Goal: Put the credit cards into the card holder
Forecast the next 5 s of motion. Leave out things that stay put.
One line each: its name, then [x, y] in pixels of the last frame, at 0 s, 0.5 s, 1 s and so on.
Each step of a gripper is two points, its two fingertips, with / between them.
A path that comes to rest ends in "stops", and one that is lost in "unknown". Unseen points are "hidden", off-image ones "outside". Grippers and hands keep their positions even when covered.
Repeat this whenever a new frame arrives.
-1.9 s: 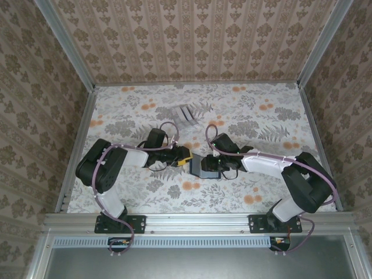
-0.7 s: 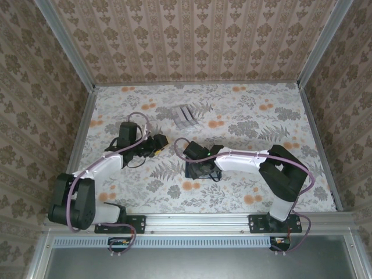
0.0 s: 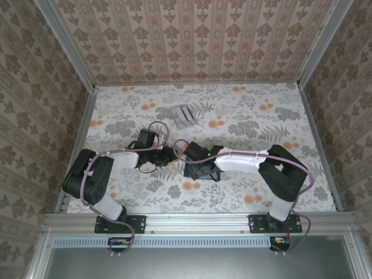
robot's left gripper: [177, 159]/[179, 157] [181, 162]/[183, 160] [173, 158]/[175, 157] [174, 159]/[177, 157] [172, 158]/[176, 155] [178, 160]/[179, 159] [185, 164]/[185, 164] [186, 165]/[186, 165] [186, 165]/[187, 165] [186, 165]/[187, 165] [188, 163]/[188, 163]
robot's right gripper: [195, 172]/[209, 164] [192, 166]/[204, 161] [187, 173]/[194, 170] [183, 171]/[191, 167] [182, 166]/[187, 165] [179, 170]/[181, 170] [181, 172]/[183, 172] [185, 157]/[189, 156] [182, 118]/[193, 115] [177, 116]/[189, 111] [182, 116]/[192, 111]

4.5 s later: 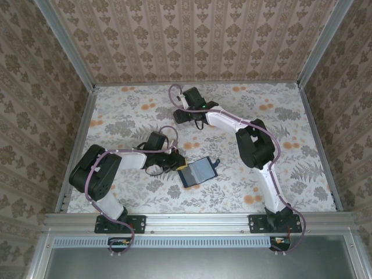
clear plastic card stand: [184, 117] [186, 116] [187, 116] [189, 115] [190, 114] [191, 113] stops
robot's right gripper: [177, 116]/[189, 111] [182, 116]/[192, 111] [184, 115]/[193, 110] [186, 114]/[192, 110] [187, 111]/[194, 107] [190, 107]/[190, 107] [192, 108]/[192, 108] [201, 112]/[201, 112] [211, 160]/[211, 160] [207, 168]/[207, 168] [209, 166]/[209, 166]

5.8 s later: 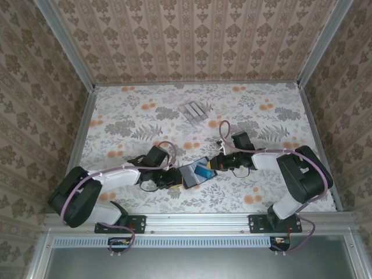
dark blue card holder wallet: [197, 173] [203, 167] [203, 167] [204, 166] [204, 165] stops
robot's left gripper: [180, 184]/[182, 183] [185, 178]/[186, 177] [185, 176]/[186, 176] [186, 176]/[186, 176] [187, 176]/[187, 176] [189, 176]/[189, 176] [190, 175]/[190, 175] [189, 175]/[190, 175] [190, 175]/[190, 174] [189, 173]/[190, 173] [183, 169]/[183, 169]
robot's right gripper: [207, 167]/[208, 167] [207, 164]/[207, 164] [208, 162]/[208, 162] [203, 163]/[204, 163] [207, 164]/[207, 164] [208, 161]/[208, 161] [205, 163]/[206, 164] [207, 164]/[212, 165] [206, 165]/[213, 163] [202, 168]/[209, 166] [198, 171]/[205, 170]

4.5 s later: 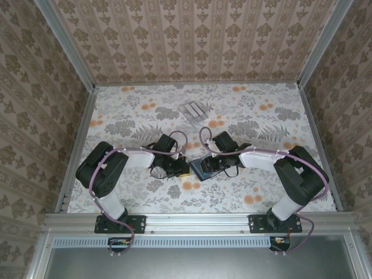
dark blue card holder wallet: [208, 164] [207, 166] [206, 168] [205, 170] [203, 170] [203, 170] [202, 170] [202, 170] [201, 170] stops
blue credit card: [203, 167] [201, 168] [199, 169] [197, 171] [195, 171] [194, 171] [194, 170] [194, 170] [192, 169] stops
robot's left gripper: [189, 174]/[190, 173] [183, 169]/[183, 169] [180, 167]/[181, 166] [184, 168]/[185, 168] stops
robot's right gripper: [203, 168]/[209, 166] [198, 171]/[205, 170] [197, 168]/[206, 168] [195, 169]/[205, 169] [191, 170]/[200, 170] [191, 169]/[201, 169] [203, 169]/[214, 169] [205, 172]/[216, 172] [205, 172]/[212, 172] [201, 171]/[207, 170] [195, 168]/[201, 167]

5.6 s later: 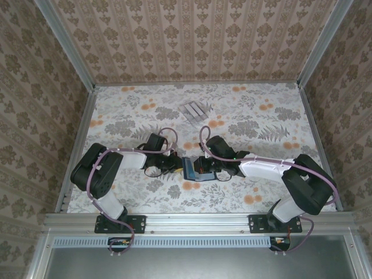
clear plastic card stand: [193, 112] [193, 112] [193, 112] [193, 112] [193, 112] [193, 112] [194, 113] [195, 113] [196, 113] [206, 123] [212, 128]
robot's left gripper: [184, 168]/[185, 167] [184, 168]/[185, 167] [180, 166]/[183, 164] [175, 162]/[180, 159] [170, 162]/[174, 159] [165, 157]/[171, 154] [159, 159]/[167, 155] [158, 158]/[165, 154] [158, 158]/[165, 154] [162, 157]/[168, 154] [163, 156]/[170, 152]
robot's right gripper: [194, 167]/[194, 167] [200, 167]/[201, 167] [212, 164]/[219, 164] [196, 173]/[200, 172] [191, 168]/[196, 167] [190, 119]/[202, 115] [188, 113]/[198, 107] [191, 114]/[198, 109] [191, 114]/[197, 110] [206, 125]/[212, 122] [209, 123]/[219, 118]

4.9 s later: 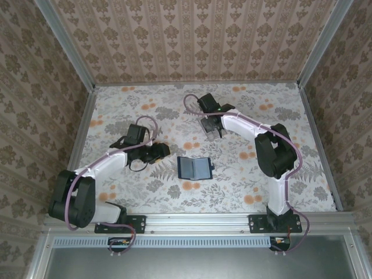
robot's left gripper: [163, 157]/[170, 153] [163, 154]/[169, 151] [162, 155]/[169, 151] [163, 155]/[169, 152] [163, 156]/[170, 152] [165, 158]/[171, 155] [172, 160]/[179, 158] [176, 169]/[180, 168] [177, 171]/[177, 170] stops
robot's right gripper: [209, 125]/[218, 120] [208, 125]/[218, 120] [211, 124]/[218, 119] [212, 123]/[217, 119] [213, 122]/[215, 120] [213, 122]/[213, 122] [222, 131]/[222, 131] [206, 165]/[206, 165] [203, 165]/[203, 165] stops

